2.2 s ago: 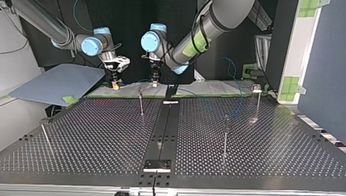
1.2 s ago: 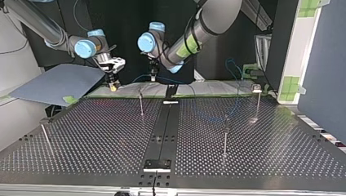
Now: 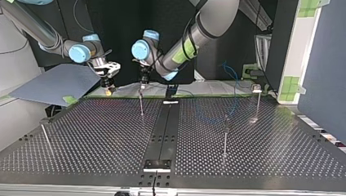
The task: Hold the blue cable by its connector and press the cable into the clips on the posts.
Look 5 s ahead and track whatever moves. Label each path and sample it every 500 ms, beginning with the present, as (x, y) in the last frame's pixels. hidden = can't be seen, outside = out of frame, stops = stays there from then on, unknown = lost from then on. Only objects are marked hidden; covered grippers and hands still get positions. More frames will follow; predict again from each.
blue cable: (195, 99) (194, 100) (194, 101) (194, 102) (192, 103) (191, 105) stops
robot's left gripper: (143, 88) (144, 91) (148, 94) (150, 95) (147, 101) (151, 103) (152, 108) (154, 108) (156, 108) (159, 104) (151, 102)
robot's right gripper: (111, 91) (112, 91) (112, 92) (111, 94) (110, 96) (111, 97) (109, 101) (103, 104) stops

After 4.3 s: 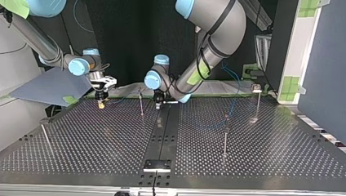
robot's left gripper: (159, 105) (154, 104) (151, 98) (148, 93) (137, 85) (139, 83) stops

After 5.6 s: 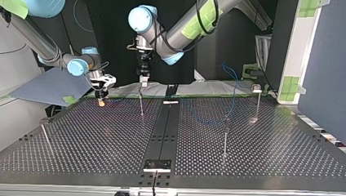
blue cable: (190, 103) (190, 103) (190, 103) (190, 103) (190, 103) (188, 103) (183, 103) stops
robot's left gripper: (143, 84) (148, 80) (156, 75) (164, 67) (173, 59) (180, 52) stops
robot's right gripper: (105, 101) (105, 101) (105, 101) (105, 100) (104, 99) (98, 103) (90, 110) stops

